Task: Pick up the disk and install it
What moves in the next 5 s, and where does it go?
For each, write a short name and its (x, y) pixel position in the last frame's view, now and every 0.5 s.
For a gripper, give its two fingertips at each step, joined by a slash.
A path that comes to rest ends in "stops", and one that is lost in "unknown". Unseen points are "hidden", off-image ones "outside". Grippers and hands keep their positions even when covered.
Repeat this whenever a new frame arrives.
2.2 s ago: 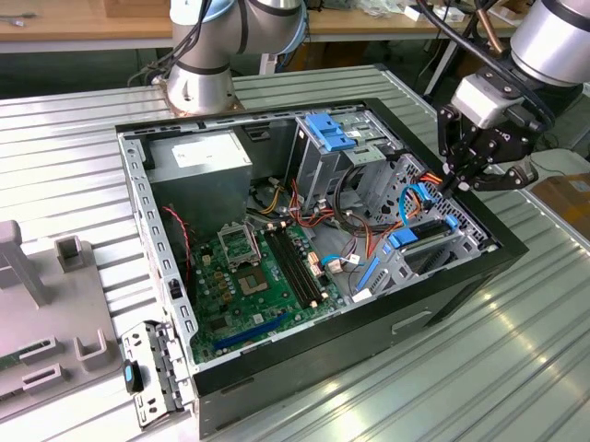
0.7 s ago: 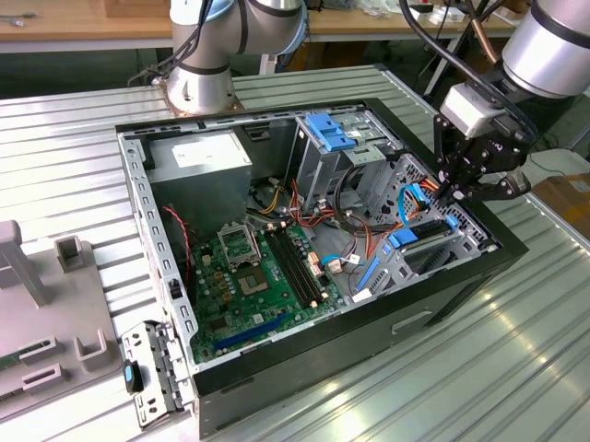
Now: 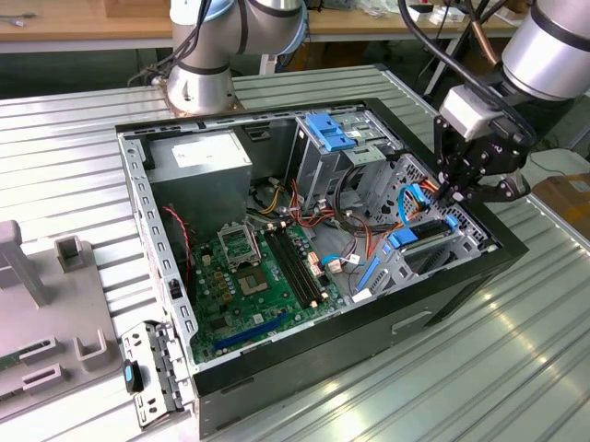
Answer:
gripper: (444, 197)/(447, 201) (443, 204)/(446, 208) (442, 206)/(445, 210) (438, 210)/(441, 214) (436, 213)/(439, 216) (436, 214)/(439, 218) (434, 216)/(436, 220) stops

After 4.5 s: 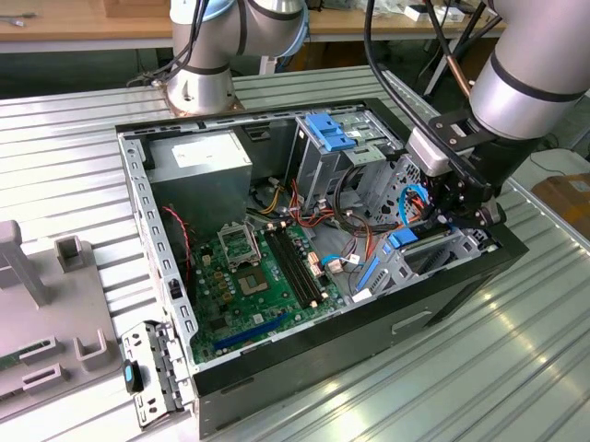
gripper: (432, 217)/(434, 221) (431, 215)/(434, 219) (431, 216)/(434, 220) (431, 216)/(434, 220) (431, 218)/(433, 222) (430, 220)/(433, 223) (430, 220)/(432, 224) (428, 217)/(434, 227) (437, 202)/(445, 215) (441, 196)/(450, 209) (441, 196)/(450, 208)

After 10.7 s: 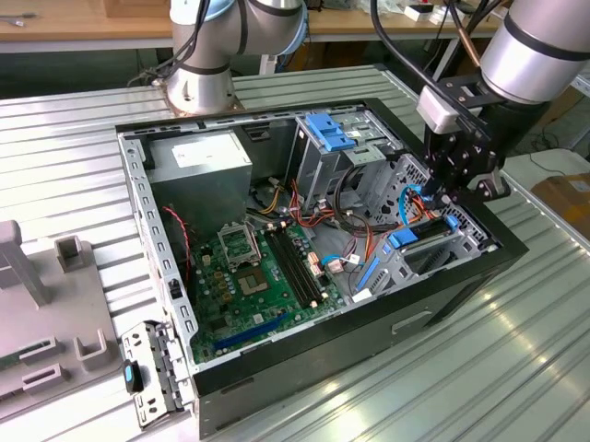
gripper: (431, 193)/(438, 205) (430, 195)/(437, 207) (430, 195)/(437, 206) (432, 199)/(435, 203) (432, 199)/(434, 202) (434, 202)/(436, 206) (434, 203)/(437, 207) (436, 204)/(439, 208) (434, 208)/(436, 211) stops

